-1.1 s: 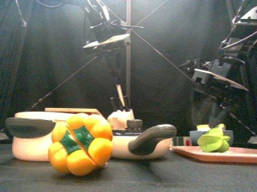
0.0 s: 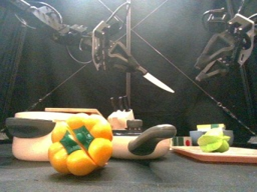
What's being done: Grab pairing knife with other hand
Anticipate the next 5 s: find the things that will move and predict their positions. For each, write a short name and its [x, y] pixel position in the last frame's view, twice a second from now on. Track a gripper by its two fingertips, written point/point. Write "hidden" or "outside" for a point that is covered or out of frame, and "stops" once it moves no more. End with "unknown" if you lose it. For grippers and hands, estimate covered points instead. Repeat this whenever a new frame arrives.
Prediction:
paring knife with black handle: [152, 79] [164, 81] [165, 76] [166, 78] [176, 80] [183, 81] [184, 82] [185, 83] [187, 85] [189, 90] [191, 98]
robot's left gripper: [135, 68]/[137, 60] [150, 67]/[149, 60] [144, 69]/[145, 65] [142, 70]/[143, 65] [153, 72]/[154, 67] [155, 76]/[157, 71] [159, 78]/[161, 73] [159, 77]/[161, 72] [160, 77]/[161, 72] [162, 84]/[164, 80] [164, 90]/[166, 86]
robot's right gripper: [200, 60]/[200, 74] [206, 62]/[204, 76] [209, 54]/[206, 69] [212, 62]/[212, 79] [215, 73]/[210, 85] [222, 76]/[216, 86] [221, 75]/[216, 84] [216, 75]/[211, 84] [212, 80]/[209, 86] [214, 91]/[211, 96] [216, 94]/[212, 99]

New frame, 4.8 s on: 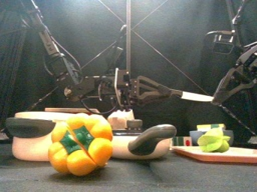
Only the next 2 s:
paring knife with black handle: [191, 96] [192, 102] [194, 101] stops
robot's left gripper: [164, 89]/[166, 84] [166, 93]/[168, 89] stops
robot's right gripper: [216, 95]/[212, 99] [214, 93]/[210, 97] [214, 94]/[211, 99] [215, 92]/[210, 99] [216, 102]/[213, 105]

